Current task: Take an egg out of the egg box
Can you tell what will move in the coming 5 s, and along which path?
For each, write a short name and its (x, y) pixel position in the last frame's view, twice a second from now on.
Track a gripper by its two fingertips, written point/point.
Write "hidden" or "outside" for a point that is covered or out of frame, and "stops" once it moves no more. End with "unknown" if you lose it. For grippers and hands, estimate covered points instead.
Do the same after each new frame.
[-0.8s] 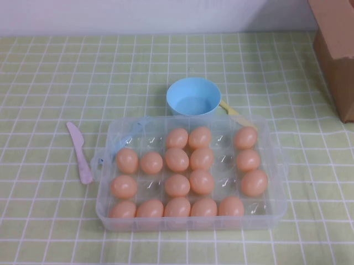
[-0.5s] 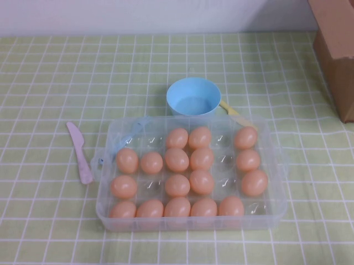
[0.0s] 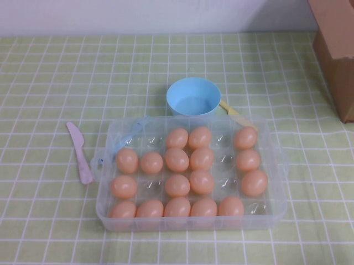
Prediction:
brown egg: (178, 210) (178, 210) (178, 210) (178, 210) (178, 210) (178, 210) (178, 210) (178, 210) (177, 210) (176, 203) (183, 153)
robot's left gripper: outside outside outside outside (40, 202)/(40, 202) (138, 183)/(138, 183) (163, 186)/(172, 194) (173, 198)/(185, 209) (175, 201)/(188, 212) (172, 201)/(188, 217) (176, 129)/(189, 143)

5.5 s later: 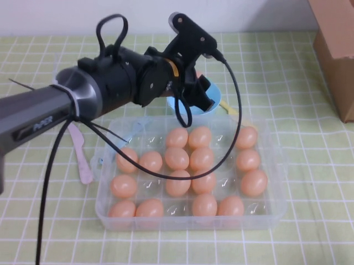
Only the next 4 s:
brown egg: (195, 79) (190, 89) (186, 97) (185, 97) (183, 100) (182, 103) (182, 104) stops
robot's left gripper: (189, 75)/(203, 87) (182, 87)/(201, 100) (162, 94)/(168, 98) (88, 125)/(88, 125) (58, 167)/(58, 167) (9, 197)/(9, 197) outside outside unknown

